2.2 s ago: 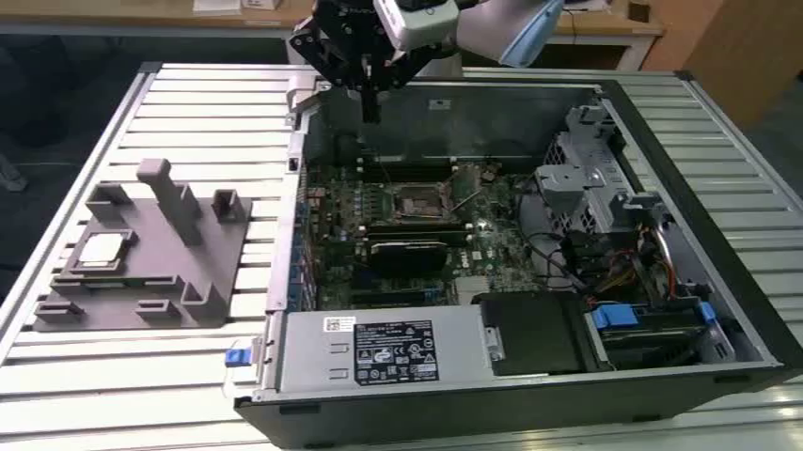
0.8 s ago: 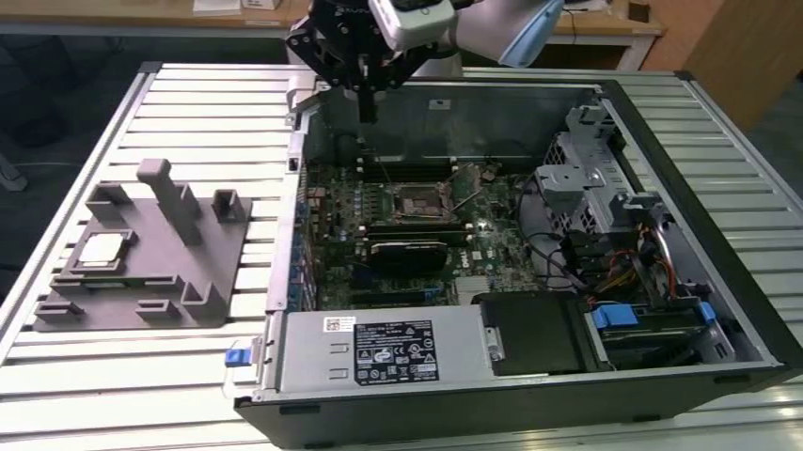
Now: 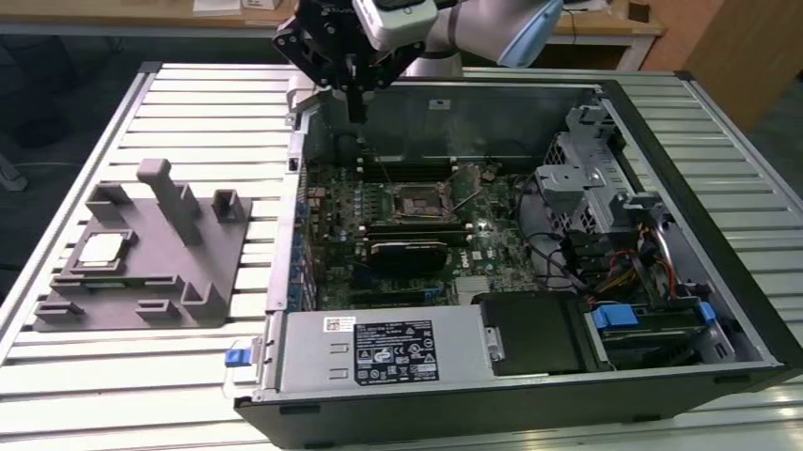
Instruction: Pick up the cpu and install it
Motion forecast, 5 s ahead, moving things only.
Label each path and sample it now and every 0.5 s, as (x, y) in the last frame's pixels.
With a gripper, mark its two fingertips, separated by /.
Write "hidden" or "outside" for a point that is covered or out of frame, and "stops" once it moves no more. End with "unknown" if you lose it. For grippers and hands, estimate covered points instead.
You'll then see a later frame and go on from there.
gripper: (357, 118)/(356, 118) (348, 118)/(348, 117) (341, 118)/(341, 118) (336, 118)/(335, 118) (333, 118)/(333, 118) (329, 118)/(329, 118) (324, 118)/(323, 118) (316, 118)/(315, 118) (308, 118)/(308, 118) (299, 118)/(298, 118) (288, 118)/(288, 118)

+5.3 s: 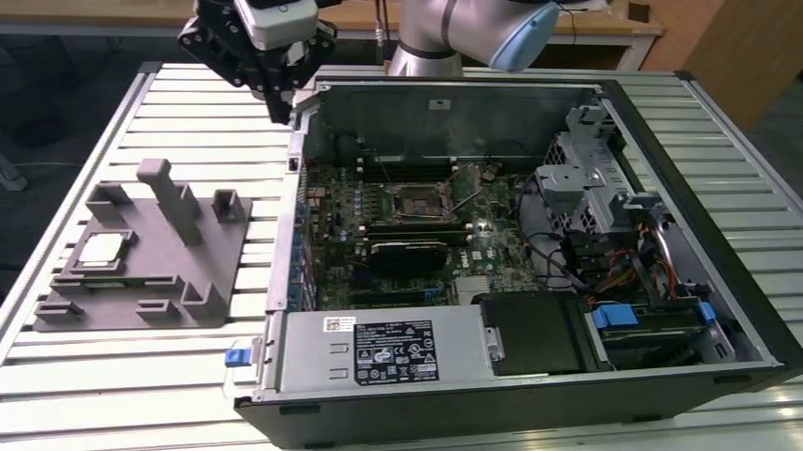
gripper: (282, 118)/(281, 118) (271, 118)/(270, 118) (259, 118)/(259, 118) (248, 118)/(247, 118) (234, 118)/(234, 118) (221, 118)/(221, 118) (206, 118)/(206, 118) (190, 118)/(190, 118) (175, 119)/(175, 119) (163, 119)/(162, 119) (150, 119)/(150, 119)

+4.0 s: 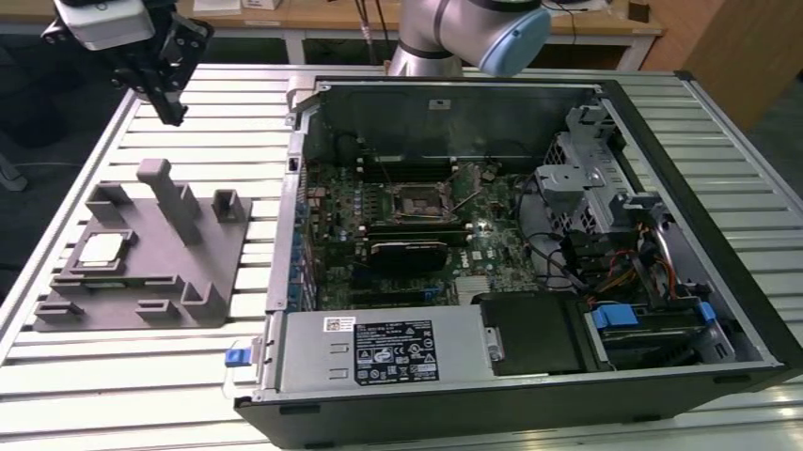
gripper: (175, 119)/(175, 119) (163, 119)/(162, 119) (150, 119)/(150, 119) (138, 121)/(137, 121) (127, 125)/(126, 125) (115, 129)/(114, 129) (104, 134)/(103, 134) (91, 140)/(91, 140) (84, 147)/(84, 147) (83, 153)/(82, 153) (84, 160)/(84, 160)

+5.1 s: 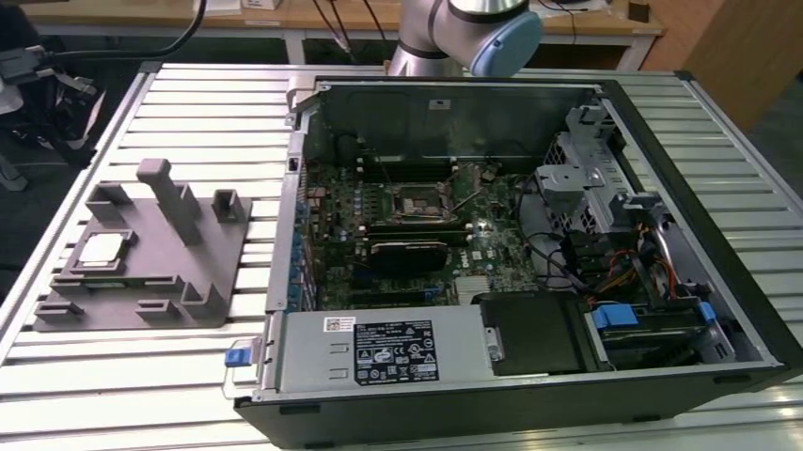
gripper: (85, 161)/(84, 161) (88, 167)/(88, 167) (91, 173)/(91, 173) (92, 174)/(92, 174) (92, 174)/(92, 174) (93, 175)/(92, 175) (95, 180)/(95, 180) (96, 186)/(96, 186) (96, 192)/(95, 192) (95, 197)/(95, 197) (94, 204)/(94, 204)

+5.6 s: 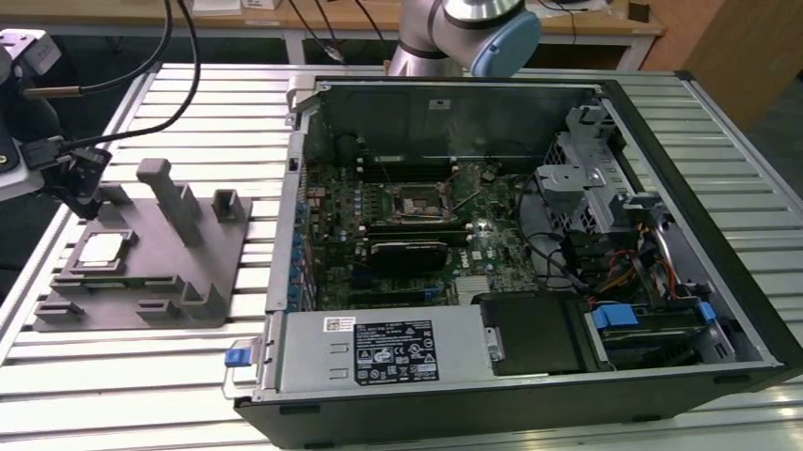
gripper: (92, 212)/(92, 212) (91, 219)/(91, 219) (91, 225)/(91, 225) (94, 231)/(93, 231) (95, 235)/(94, 235) (96, 240)/(96, 239) (99, 244)/(98, 244) stops

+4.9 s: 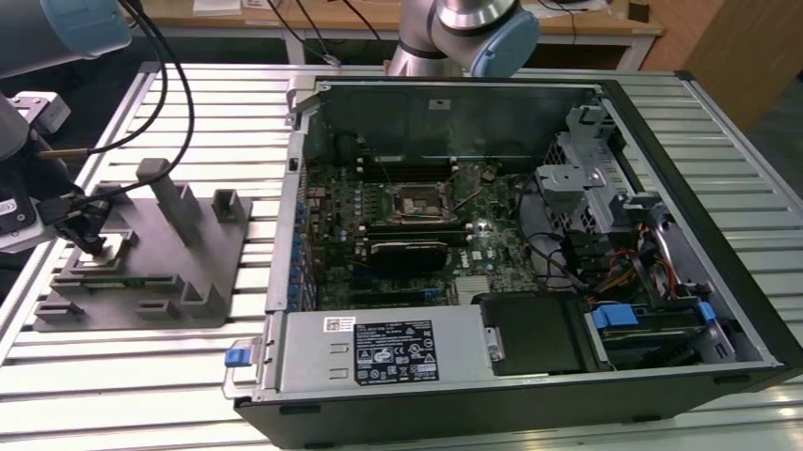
gripper: (98, 247)/(97, 247) (103, 247)/(92, 247) (110, 247)/(83, 246) (115, 246)/(76, 245) (118, 248)/(79, 247) (119, 249)/(81, 248) stops

